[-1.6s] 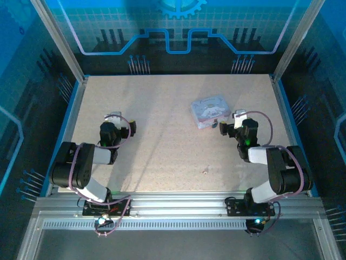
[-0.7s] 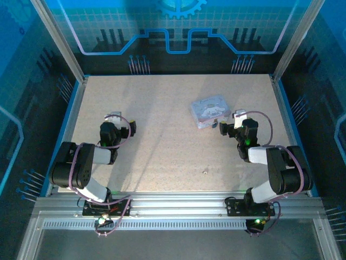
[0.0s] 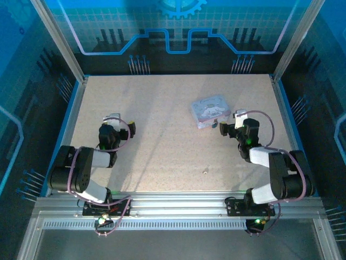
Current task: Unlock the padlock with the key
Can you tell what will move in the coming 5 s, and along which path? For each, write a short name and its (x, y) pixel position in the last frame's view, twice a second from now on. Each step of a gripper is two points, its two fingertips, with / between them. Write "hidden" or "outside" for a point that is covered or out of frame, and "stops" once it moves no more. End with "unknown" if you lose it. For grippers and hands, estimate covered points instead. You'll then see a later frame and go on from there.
blue and pink tin box: (211, 112) (211, 112) (211, 112) (211, 112) (210, 112) (207, 115) (199, 119) (187, 127) (179, 132) stops
small teal padlock: (215, 124) (215, 124) (215, 124) (215, 124) (214, 124) (210, 127) (199, 133) (184, 141) (173, 146) stops
robot's left gripper: (113, 122)/(131, 122) (107, 109)/(126, 106) (130, 110)/(144, 103) (163, 115)/(174, 109) (181, 117)/(190, 111) (182, 117)/(192, 111) (181, 118)/(191, 112) (170, 124)/(181, 118) (163, 126)/(174, 120) (148, 122)/(161, 116) (152, 147)/(165, 142)
robot's right gripper: (224, 122)/(242, 119) (225, 113)/(243, 111) (223, 103)/(238, 105) (218, 98)/(231, 101) (214, 103)/(225, 106) (212, 108)/(222, 110) (206, 115)/(216, 117) (195, 128)/(205, 128) (187, 138)/(197, 136) (195, 134)/(210, 132) (202, 158)/(215, 157)

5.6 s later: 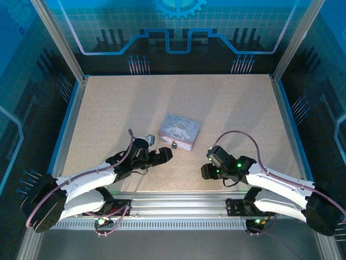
small silver key: hidden hidden hidden hidden hidden hidden hidden hidden (189, 158) (183, 157) (182, 155)
robot's left gripper: (159, 158)/(171, 154) (160, 158)/(173, 153) (160, 158)/(173, 153) (160, 158)/(173, 153) (160, 159)/(173, 154) (160, 159)/(173, 155) (160, 159)/(173, 155) (163, 156)/(175, 152) (176, 148)/(180, 147) (180, 150)/(183, 150) (182, 151)/(184, 151)
robot's right gripper: (204, 172)/(214, 171) (201, 171)/(209, 169) (201, 172)/(208, 170) (203, 173)/(208, 172) (202, 174)/(206, 172) (202, 172)/(205, 171) (203, 170)/(205, 169) (199, 166)/(200, 165) (188, 157)/(189, 156) (184, 159)/(185, 158) (183, 157)/(183, 157)

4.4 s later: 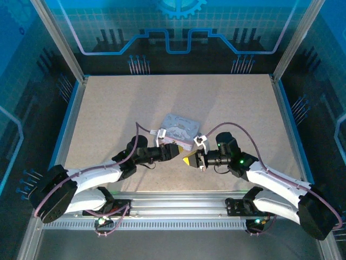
small silver key: (183, 157) (182, 156) (181, 155) (181, 155) (180, 155) (180, 155) (179, 154) (180, 155) (184, 151) (184, 139) (182, 132)
robot's left gripper: (180, 150)/(183, 149) (182, 151)/(184, 150) (183, 151)/(183, 151) (182, 150)/(182, 150) (182, 150)/(182, 150) (180, 149)/(180, 149) (180, 149)/(180, 149) (177, 149)/(180, 148) (161, 152)/(172, 152) (157, 154)/(171, 157) (159, 154)/(172, 156)
robot's right gripper: (185, 159)/(185, 158) (183, 157)/(183, 157) (182, 156)/(183, 156) (184, 156)/(186, 154) (182, 156)/(184, 154) (180, 159)/(181, 157) (180, 158)/(181, 157) (182, 157)/(183, 157) (187, 155)/(188, 155) (186, 141)/(187, 141) (183, 134)/(184, 134)

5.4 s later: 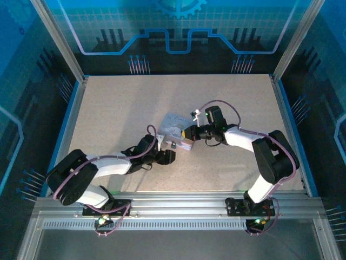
small silver key: (181, 131) (181, 131) (181, 131) (180, 132) (180, 132) (180, 132) (182, 128) (183, 145) (182, 155) stops
robot's left gripper: (164, 152)/(174, 155) (168, 148)/(177, 151) (170, 146)/(178, 148) (173, 146)/(180, 147) (175, 146)/(180, 146) (176, 146)/(179, 146) (176, 147)/(179, 147) (175, 147)/(178, 147) stops
robot's right gripper: (183, 134)/(183, 134) (183, 135)/(183, 134) (183, 135)/(183, 135) (182, 135)/(182, 135) (182, 134)/(182, 134) (182, 134)/(182, 134) (183, 130)/(184, 130) (186, 148)/(186, 148) (184, 157)/(185, 157) (183, 158)/(184, 158) (182, 156)/(182, 155)

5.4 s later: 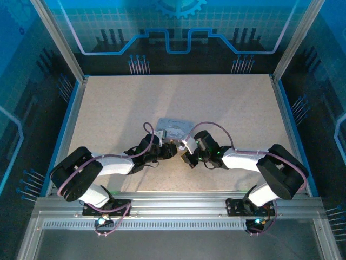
robot's right gripper: (182, 156)/(182, 156) (181, 155)/(182, 155) (182, 155)/(182, 154) (182, 154)/(182, 154) (182, 155)/(182, 154) (183, 153)/(183, 153) (182, 152)/(182, 152) (180, 151)/(181, 151) (179, 149)/(180, 149) (181, 152)/(181, 152) (181, 153)/(182, 153)

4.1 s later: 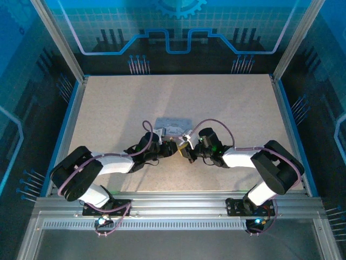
small teal padlock: hidden hidden hidden (177, 150) (176, 152) (175, 152) (175, 152) (174, 151) (173, 151) (170, 151) (168, 151)
small silver key: (178, 150) (178, 151) (179, 153) (179, 154) (179, 157) (177, 157) (177, 156) (176, 156) (176, 156) (173, 156) (171, 156)
robot's left gripper: (174, 147)/(177, 147) (175, 151)/(179, 150) (173, 153)/(180, 151) (165, 153)/(173, 151) (168, 157)/(175, 153) (170, 158)/(176, 154) (174, 156)/(176, 153) (174, 155)/(175, 154) (173, 155)/(174, 154) (170, 155)/(171, 154) (167, 155)/(168, 154)
robot's right gripper: (179, 150)/(180, 149) (181, 153)/(182, 153) (182, 154)/(182, 154) (182, 156)/(182, 156) (180, 158)/(180, 158) (178, 159)/(178, 159) (177, 158)/(177, 158) (177, 158)/(179, 158) (179, 155)/(185, 153) (177, 169)/(187, 154) (176, 174)/(180, 157)

